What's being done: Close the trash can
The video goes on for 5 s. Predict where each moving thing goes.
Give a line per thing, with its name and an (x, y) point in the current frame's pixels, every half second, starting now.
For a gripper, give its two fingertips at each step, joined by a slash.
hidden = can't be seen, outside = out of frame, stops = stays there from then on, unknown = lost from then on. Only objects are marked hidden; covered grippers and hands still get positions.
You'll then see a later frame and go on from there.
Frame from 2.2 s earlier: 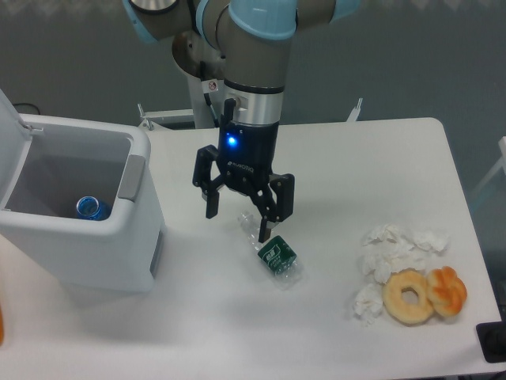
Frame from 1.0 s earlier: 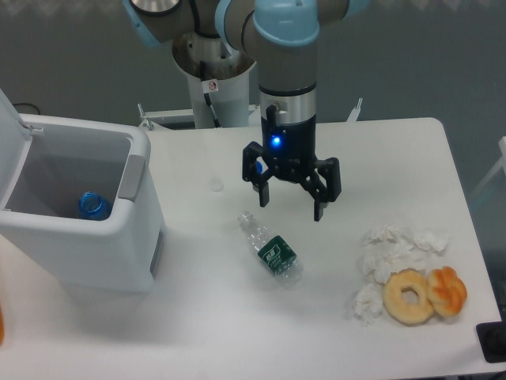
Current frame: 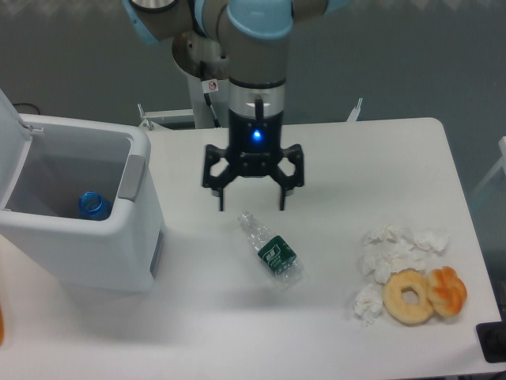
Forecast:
white trash can lid: (6, 144) (6, 144) (6, 144) (6, 144) (6, 144) (6, 144) (6, 144) (6, 144) (7, 140) (7, 133) (17, 137)
gripper: (280, 204)/(226, 205) (208, 201)/(147, 199) (127, 185)/(59, 171) (65, 145)/outside outside outside outside outside outside outside outside

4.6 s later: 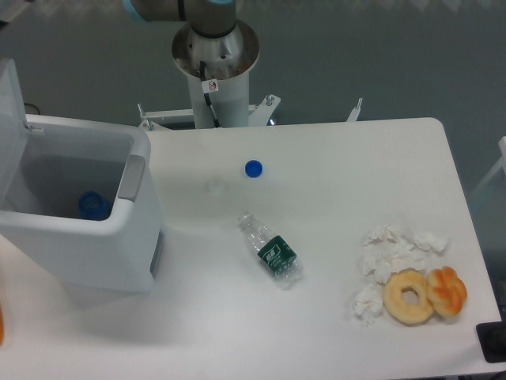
white trash can lid: (8, 132) (19, 139) (36, 149) (46, 156) (55, 162) (59, 167) stops
gripper: outside outside (13, 154)/outside (46, 168)/outside (77, 180)/(20, 143) (94, 192)/(38, 159) (99, 196)/(44, 163) (99, 196)/(45, 164) (100, 194)/(47, 162) (99, 184)/(43, 148) (177, 185)/(117, 155)

